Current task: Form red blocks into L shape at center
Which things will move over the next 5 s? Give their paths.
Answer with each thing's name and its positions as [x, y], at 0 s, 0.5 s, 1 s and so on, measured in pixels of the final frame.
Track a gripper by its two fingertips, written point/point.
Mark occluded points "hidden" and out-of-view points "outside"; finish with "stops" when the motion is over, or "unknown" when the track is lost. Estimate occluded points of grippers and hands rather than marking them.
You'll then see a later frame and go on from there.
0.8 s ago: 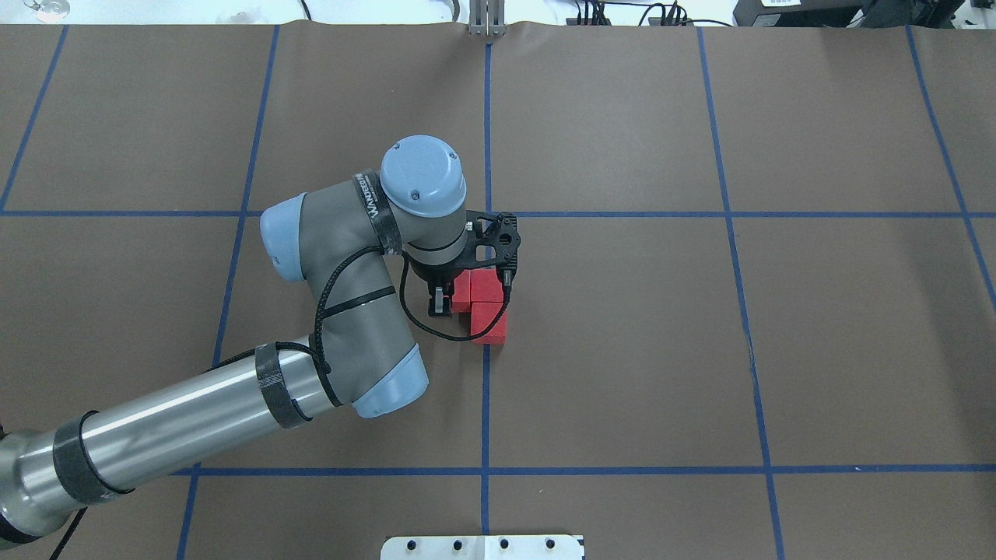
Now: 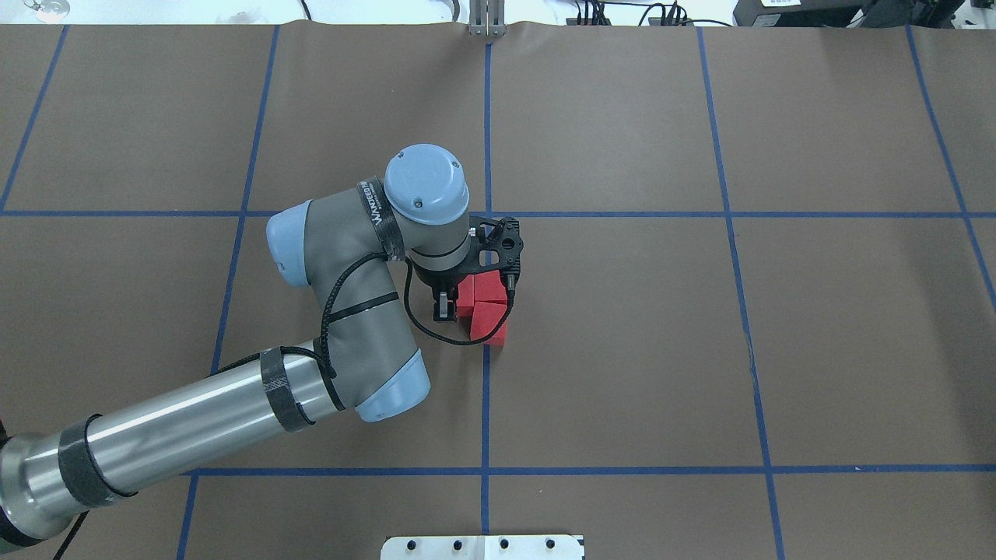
robot's left gripper: [452, 279]/[451, 310] [452, 279]/[451, 311] [453, 279]/[455, 322] [460, 270]/[462, 325] [448, 229]/[452, 285] [346, 165]/[359, 217] [83, 141]/[118, 175] outside outside stops

